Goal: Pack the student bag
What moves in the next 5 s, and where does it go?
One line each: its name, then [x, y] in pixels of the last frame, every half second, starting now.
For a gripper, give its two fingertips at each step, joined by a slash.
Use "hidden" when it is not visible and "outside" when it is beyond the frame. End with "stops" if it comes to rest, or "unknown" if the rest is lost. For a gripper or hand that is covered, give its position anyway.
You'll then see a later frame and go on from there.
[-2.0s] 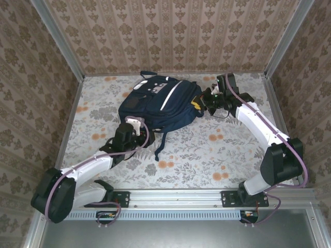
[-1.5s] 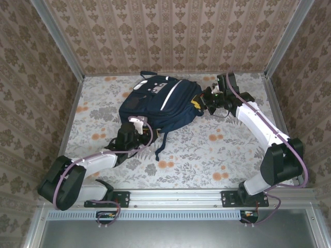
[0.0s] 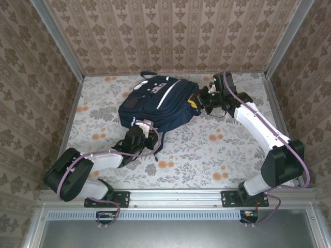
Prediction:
navy blue backpack: [159, 103] [158, 105] [158, 105] [159, 104] [159, 104] [158, 105] [158, 106] [157, 107] [154, 112] [152, 116] [152, 118]
robot's left gripper: [154, 133]/[157, 134] [156, 132]/[156, 132] [164, 131]/[164, 131] [149, 132]/[156, 132] [149, 135]/[156, 135] [154, 132]/[155, 132] [159, 134]/[159, 134] [173, 134]/[173, 134] [157, 147]/[157, 147] [141, 152]/[141, 152] [135, 155]/[135, 155]
robot's right gripper: [189, 101]/[189, 101] [189, 106]/[189, 107] [189, 107]/[189, 107] [191, 105]/[191, 105] [191, 105]/[191, 105] [190, 105]/[190, 105] [190, 108]/[190, 109] [189, 115]/[189, 115] [168, 138]/[177, 142] [162, 131]/[174, 130] [140, 121]/[152, 114]

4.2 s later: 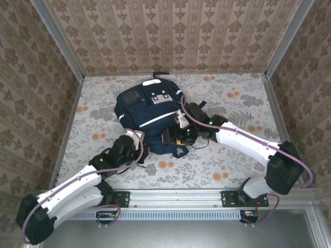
navy blue backpack: [153, 115] [152, 117] [152, 119] [152, 120] [150, 117] [150, 115] [149, 115] [153, 116] [158, 117] [171, 114] [173, 114]
robot's left gripper: [148, 148]/[148, 148] [139, 154]/[139, 154] [134, 156]/[134, 156] [134, 155]/[134, 155] [139, 155]/[139, 155] [149, 155]/[149, 155] [145, 152]/[145, 152] [146, 152]/[146, 152] [152, 149]/[152, 149] [130, 135]/[138, 134] [141, 140]/[149, 141]
robot's right gripper: [164, 140]/[175, 142] [155, 120]/[168, 116] [140, 127]/[148, 121] [136, 123]/[137, 123] [134, 120]/[135, 120] [132, 118]/[137, 117] [171, 95]/[181, 98] [169, 96]/[171, 97] [193, 105]/[194, 105] [206, 101]/[213, 107] [190, 104]/[198, 106]

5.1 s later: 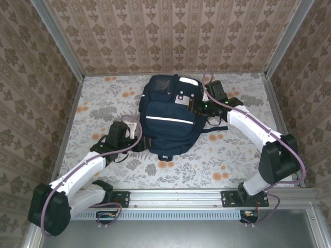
robot's left gripper: [141, 141]/[149, 141] [141, 142]/[148, 143] [145, 140]/[145, 140] [145, 141]/[145, 141] [144, 140]/[144, 140] [143, 140]/[143, 140] [143, 138]/[143, 138] [154, 138]/[155, 138] [158, 142]/[159, 142] [167, 149]/[167, 149] [172, 146]/[172, 146]
robot's right gripper: [190, 108]/[198, 109] [190, 111]/[198, 113] [165, 120]/[176, 115] [163, 131]/[165, 122] [163, 130]/[164, 120] [163, 131]/[164, 121] [163, 126]/[163, 125] [170, 121]/[170, 121] [171, 122]/[171, 121] [169, 124]/[169, 124] [163, 126]/[163, 126]

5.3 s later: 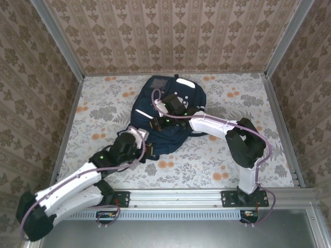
navy blue backpack: [167, 114] [158, 115] [158, 115] [175, 112] [179, 113] [180, 115] [181, 117] stops
robot's left gripper: [152, 148]/[152, 148] [148, 150]/[148, 150] [154, 149]/[155, 149] [151, 144]/[151, 144] [153, 146]/[154, 146] [158, 149]/[165, 153] [141, 139]/[150, 140] [123, 139]/[132, 135] [124, 140]/[134, 136] stops
robot's right gripper: [152, 123]/[152, 123] [135, 124]/[136, 124] [137, 124]/[138, 124] [156, 111]/[156, 111] [156, 116]/[156, 116] [157, 115]/[162, 117] [165, 129]/[171, 128] [155, 154]/[160, 151] [155, 149]/[161, 146] [156, 148]/[159, 146] [159, 147]/[160, 147]

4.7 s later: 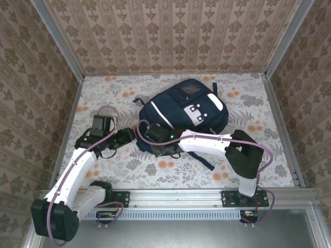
navy blue backpack: [182, 117] [182, 117] [181, 117] [181, 116] [182, 115] [188, 112] [188, 112] [190, 110] [191, 109] stops
robot's left gripper: [125, 140]/[134, 136] [127, 139]/[137, 133] [127, 138]/[137, 131] [127, 138]/[137, 131] [125, 137]/[136, 130] [141, 122]/[151, 117] [160, 120]/[168, 115] [166, 114]/[166, 114] [169, 107]/[169, 107] [174, 100]/[174, 99] [177, 100]/[177, 100]
robot's right gripper: [158, 147]/[158, 146] [156, 146]/[159, 145] [157, 151]/[164, 149] [151, 147]/[158, 147] [159, 142]/[165, 142] [180, 136]/[185, 136] [187, 135]/[192, 135] [189, 137]/[195, 137] [187, 142]/[193, 140] [181, 142]/[188, 138] [183, 143]/[190, 138]

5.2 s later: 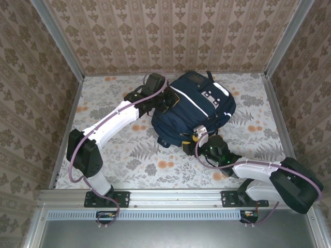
navy blue backpack: [193, 109] [192, 109] [192, 109] [193, 110] [192, 111] [192, 111] [191, 112] [191, 113] [191, 113] [191, 113] [187, 113]
robot's left gripper: [177, 100]/[177, 100] [177, 99]/[177, 99] [176, 100]/[176, 100] [175, 102]/[175, 102] [172, 109]/[172, 109] [171, 110]/[171, 110] [167, 112]/[167, 112] [158, 117]/[166, 114] [149, 143]/[156, 138] [158, 140]/[158, 140] [144, 132]/[144, 132]
robot's right gripper: [183, 142]/[191, 136] [179, 139]/[182, 136] [181, 137]/[181, 137] [184, 140]/[184, 140] [182, 139]/[182, 139] [178, 143]/[179, 142] [180, 143]/[181, 143] [182, 146]/[182, 146] [178, 144]/[178, 144] stops

